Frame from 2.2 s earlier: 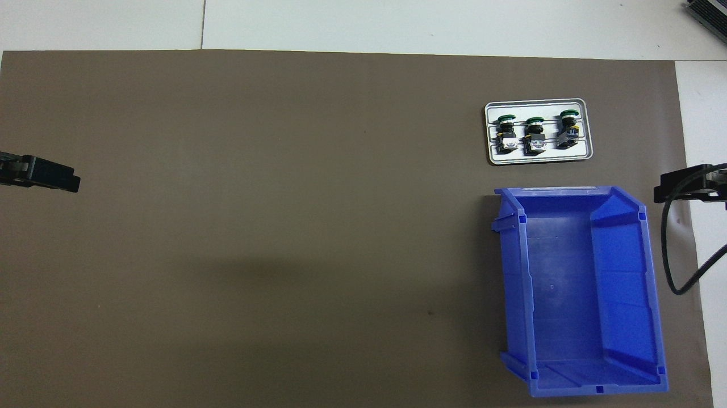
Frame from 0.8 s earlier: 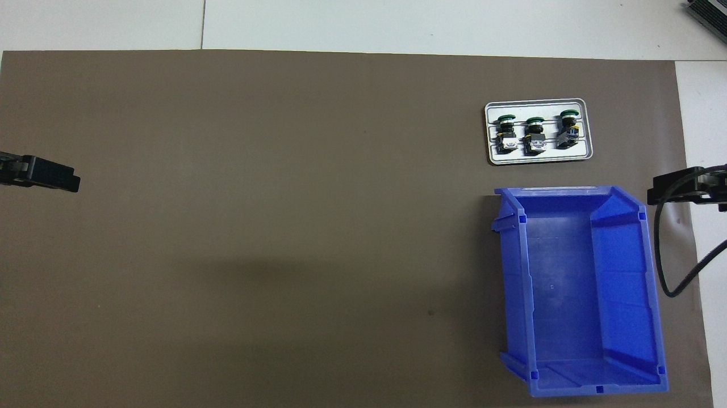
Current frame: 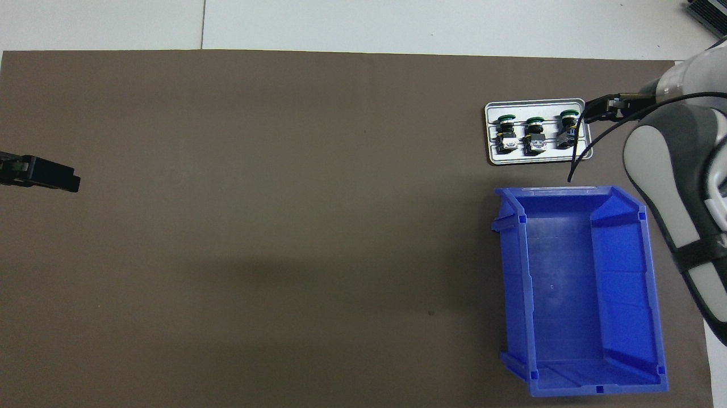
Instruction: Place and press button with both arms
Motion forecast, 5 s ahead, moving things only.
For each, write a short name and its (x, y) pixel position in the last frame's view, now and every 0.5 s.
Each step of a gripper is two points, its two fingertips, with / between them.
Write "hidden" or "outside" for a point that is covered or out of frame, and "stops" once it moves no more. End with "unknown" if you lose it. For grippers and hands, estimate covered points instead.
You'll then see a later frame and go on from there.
green push button: (535, 135) (535, 135) (535, 135) (535, 135) (535, 135) (537, 127) (517, 107) (452, 107) hidden hidden hidden
robot's right gripper: (639, 122)/(589, 118) (572, 116)/(532, 115) (553, 126)/(514, 126) (553, 128)/(519, 129) (547, 134)/(520, 135) (545, 130)/(528, 129) (529, 100)/(515, 87) (428, 125)/(424, 105) (336, 198)/(336, 178) (322, 219)/(324, 201) (319, 232)/(318, 203)

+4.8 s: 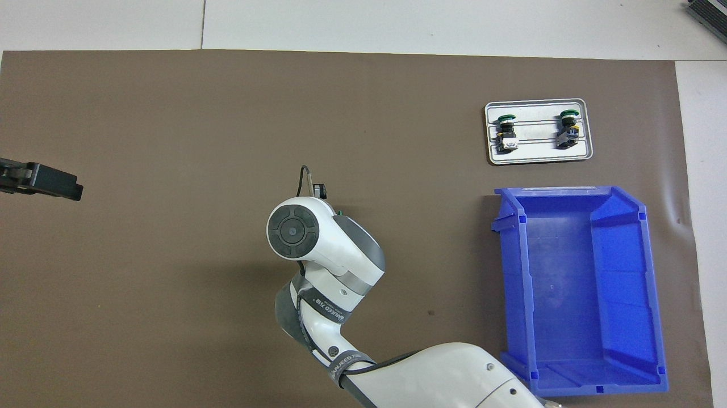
robot's left gripper: (73, 191)/(10, 186) (82, 187)/(21, 173) (150, 196)/(105, 159) (230, 210)/(203, 161) (305, 210)/(289, 167) (333, 218)/(322, 181) (338, 225)/(330, 191) (338, 228)/(331, 195) (336, 234)/(329, 202) (341, 229)/(333, 197) (343, 229)/(337, 201)
robot's right gripper: (323, 226)/(323, 207) (330, 208)/(330, 163) (416, 177)/(407, 125) (554, 159)/(526, 108) (662, 185)/(603, 162) outside/(679, 179) outside/(664, 180) outside/(663, 180) outside/(663, 182) outside/(662, 191) (721, 200)/(653, 191)

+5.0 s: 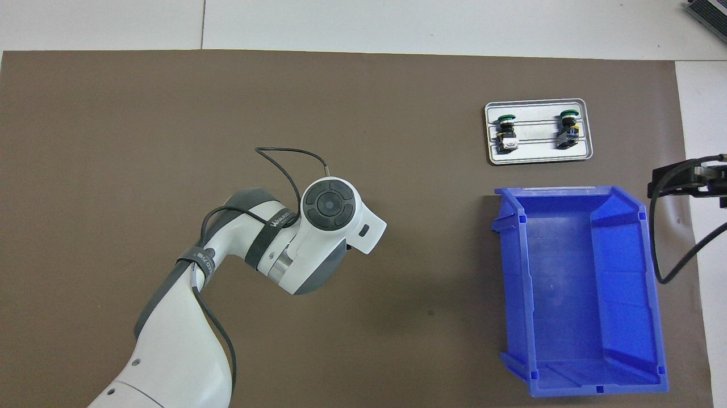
green push button: hidden hidden hidden (260, 197) (266, 203) (270, 214) (273, 227) (276, 239) stops
robot's left gripper: (343, 229)/(337, 201) (341, 222)/(338, 205) (316, 200)/(311, 183) (268, 201)/(262, 185) (272, 204)/(266, 189) (285, 214)/(278, 200) (286, 232)/(280, 216) (281, 243)/(276, 226) (273, 245)/(263, 217) (236, 255)/(231, 227) (200, 244)/(196, 218)

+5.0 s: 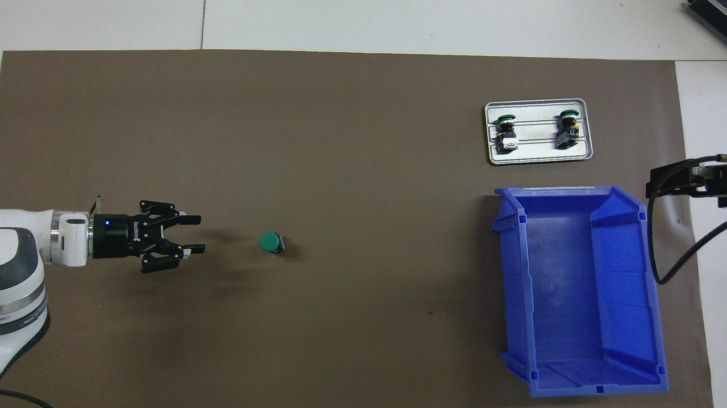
robot's left gripper: (201, 245)/(197, 219) (184, 232)/(181, 225) (181, 220)/(181, 220) (198, 213)/(197, 213) (240, 220)/(239, 220) (263, 232)/(263, 232) (270, 232)/(269, 231) (265, 228)/(265, 227) (229, 221)/(196, 215) (136, 199)/(83, 203) (90, 170)/(27, 174)

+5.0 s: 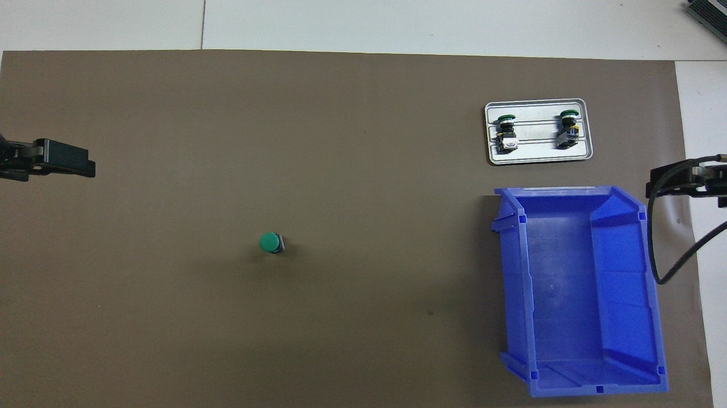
robot's left gripper: (87, 168)/(24, 173) (80, 185)/(14, 189) (81, 187)/(15, 191) (84, 188)/(18, 191) (75, 187)/(9, 192) stops
robot's right gripper: (720, 199)/(652, 191) (720, 199)/(652, 191) (720, 199)/(652, 191) (720, 199)/(652, 191) (720, 199)/(652, 191) (720, 199)/(652, 191) (720, 199)/(652, 191) (719, 199)/(652, 191) (601, 198)/(540, 193) (368, 222)/(316, 218) (294, 259)/(250, 258)

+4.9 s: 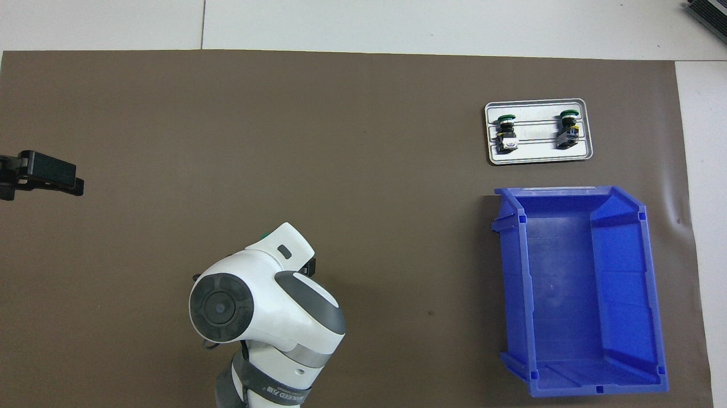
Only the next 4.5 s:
green push button: (273, 243) hidden hidden hidden hidden hidden (570, 195) (576, 210) (569, 230) (561, 238)
robot's right gripper: (299, 261)/(254, 259) (290, 240)/(246, 240) (288, 241)/(252, 242) (288, 239)/(259, 240) (283, 237)/(265, 238) (348, 198)/(326, 198) (553, 176)/(527, 179) (597, 204)/(574, 206) (578, 227)/(558, 228) (576, 233)/(547, 234)

